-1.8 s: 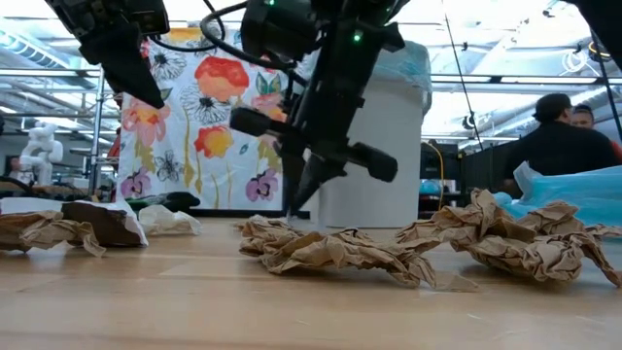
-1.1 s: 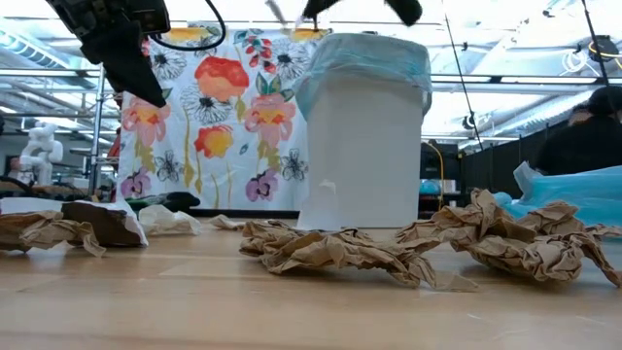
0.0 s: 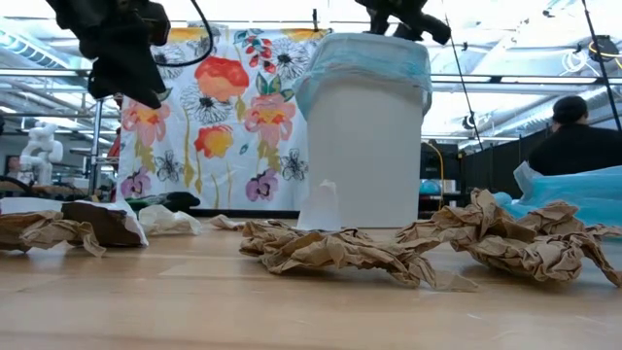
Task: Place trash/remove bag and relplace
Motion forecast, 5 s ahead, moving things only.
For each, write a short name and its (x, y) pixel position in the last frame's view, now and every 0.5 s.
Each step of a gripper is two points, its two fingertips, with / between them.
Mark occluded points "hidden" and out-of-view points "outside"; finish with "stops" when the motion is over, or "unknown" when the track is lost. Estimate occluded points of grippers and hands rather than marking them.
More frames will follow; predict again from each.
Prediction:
torn white paper sheet: (35, 209) (35, 209) (30, 211) (96, 139) (180, 48) hidden (352, 10) hidden hidden hidden hidden
curved white and brown cardboard: (105, 224) (105, 224) (105, 224) (129, 225) (159, 227) (165, 227) stops
large brown paper wad: (525, 241) (525, 241) (525, 241) (525, 241) (525, 241) (525, 241) (525, 241) (525, 241) (525, 241) (522, 238) (507, 223)
long crumpled brown paper: (350, 253) (350, 253) (350, 253) (350, 253) (350, 253) (350, 253) (350, 253) (350, 253) (350, 253) (348, 252) (337, 249)
robot's left gripper: (159, 109)/(163, 95) (101, 145)/(112, 136) (37, 204)/(51, 202) (81, 200)/(82, 200) (172, 61)/(172, 61) outside (331, 6)/(332, 5) (340, 30)/(347, 18) (267, 9)/outside (211, 62)/(216, 45) (109, 90)/(109, 70)
robot's right gripper: (369, 58)/(382, 63) (383, 51)/(398, 56) outside/(419, 7) outside outside/(483, 3) (473, 47)/(488, 65) (455, 65)/(471, 89) (465, 53)/(481, 81) (522, 97)/(525, 124) (513, 169)/(520, 193) (500, 257)/(503, 260)

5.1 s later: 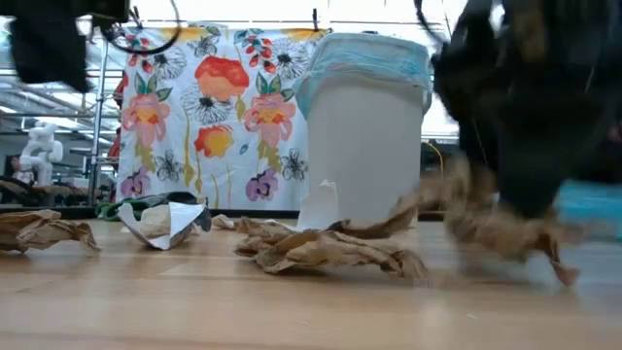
large brown paper wad: (503, 220) (476, 2) hidden (372, 3) hidden hidden hidden hidden hidden hidden hidden
long crumpled brown paper: (335, 248) (384, 242) (406, 257) stops
small brown paper scrap: hidden hidden hidden hidden hidden hidden hidden hidden hidden (257, 18) (310, 26)
robot's left gripper: (87, 94)/(86, 73) (22, 124)/(17, 99) outside outside outside outside outside (8, 131)/(8, 131) (148, 42)/(148, 42) (269, 22)/(269, 22) (325, 27)/(326, 27)
robot's right gripper: (503, 230)/(504, 231) outside outside (380, 9)/(381, 9) (369, 37)/(380, 42) (360, 21)/(372, 30) outside outside (466, 101)/(491, 114) (431, 168)/(452, 177) (398, 205)/(417, 212)

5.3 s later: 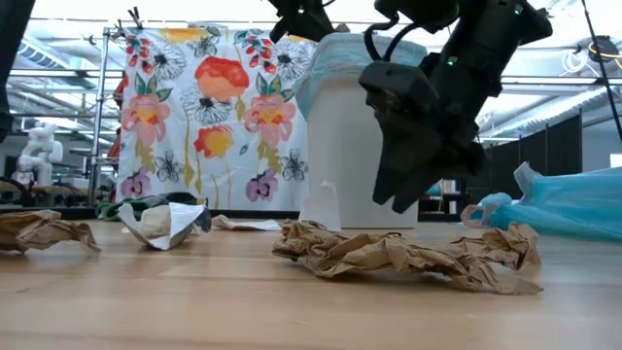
folded white cardboard piece: (319, 208) (319, 208) (319, 208) (311, 213) (290, 124) (320, 37) hidden hidden hidden hidden hidden
flat tan and white scrap: (243, 224) (243, 224) (243, 224) (243, 224) (243, 224) (243, 224) (243, 224) (243, 224) (241, 223) (230, 206) (222, 121)
robot's left gripper: (329, 40)/(335, 34) (284, 32)/(292, 21) (196, 36)/(203, 26) (130, 85)/(140, 75) (102, 131)/(108, 122) (111, 153)/(109, 141) (166, 140)/(159, 134) (201, 187)/(190, 192) (224, 219)/(212, 228) (218, 205)/(218, 206) (220, 105)/(220, 105)
robot's right gripper: (378, 201)/(396, 210) (351, 184)/(368, 192) (328, 174)/(344, 182) (317, 207)/(325, 209) (305, 121)/(305, 121) outside (364, 25)/(365, 25) (358, 31)/(368, 36) (344, 6)/(355, 14) outside/(354, 7) outside

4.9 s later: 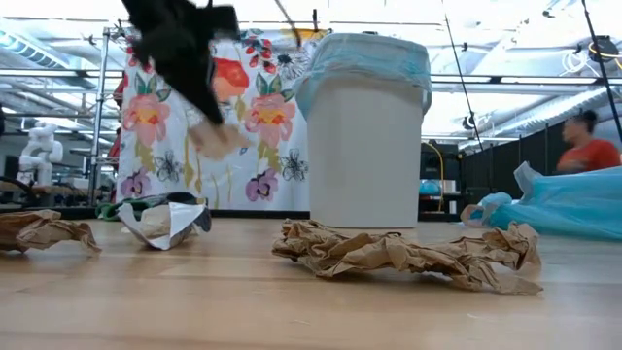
long crumpled brown paper: (406, 257) (406, 257) (406, 257) (406, 257) (406, 257) (406, 257) (406, 257) (407, 243) (423, 171) (444, 78) (394, 1)
flat tan and white scrap: (218, 139) (241, 49) (292, 10) (332, 7) hidden hidden hidden hidden hidden hidden hidden
robot's left gripper: (217, 127)/(217, 127) (233, 11)/(233, 11) outside outside (350, 22)/(355, 13) outside (236, 31)/(237, 15) (141, 111)/(141, 96) (84, 178)/(86, 169) (92, 173)/(94, 164) (138, 157)/(149, 147)
robot's right gripper: outside (420, 9)/(437, 20) (460, 188)/(474, 198) (466, 226)/(471, 231) (441, 177)/(442, 179) (427, 155)/(429, 162) (375, 118)/(382, 150) (315, 155)/(334, 176) (365, 287)/(372, 286) (387, 22)/(387, 23) outside

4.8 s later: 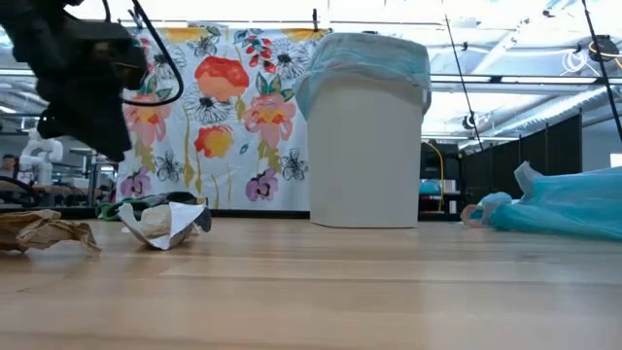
long crumpled brown paper: hidden (392, 8) (386, 29) hidden hidden hidden hidden hidden hidden hidden hidden
crumpled white tissue: (165, 221) (165, 221) (165, 221) (165, 221) (165, 221) (165, 221) (164, 223) (192, 174) (234, 96) hidden hidden
robot's left gripper: (120, 160)/(126, 150) (171, 131)/(183, 120) (206, 97)/(216, 83) (212, 80)/(217, 64) (164, 107)/(160, 94) (132, 176)/(119, 174) (163, 224)/(150, 227) (192, 197)/(192, 197) (265, 50)/(265, 50) outside (345, 27)/(355, 19)
robot's right gripper: outside outside/(363, 0) (352, 53)/(355, 55) (358, 60)/(366, 66) (368, 26)/(377, 38) outside outside outside (527, 83)/(535, 95) (481, 148)/(484, 154) (473, 139)/(475, 146)

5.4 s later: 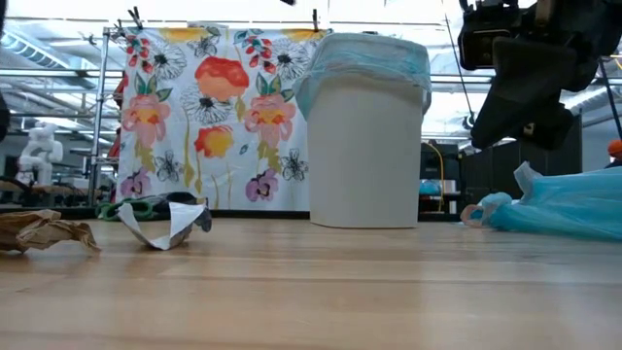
crumpled brown paper: (39, 230) (38, 229) (36, 228) (37, 210) (80, 64) (223, 7) (337, 15) hidden hidden hidden hidden
robot's left gripper: (297, 5)/outside (153, 73)/(159, 65) outside outside (47, 52)/(47, 51) (213, 14)/(213, 14) (329, 20)/(331, 17) (335, 45)/(341, 34) outside (216, 83)/(223, 73) (178, 169)/(192, 160)
robot's right gripper: (473, 139)/(474, 147) (466, 138)/(468, 145) (468, 138)/(470, 146) (468, 138)/(471, 146) (467, 139)/(469, 147) (452, 143)/(454, 149) (438, 146)/(441, 153) (429, 147)/(433, 153) (431, 149)/(434, 154) (436, 148)/(439, 154) (443, 145)/(446, 151)

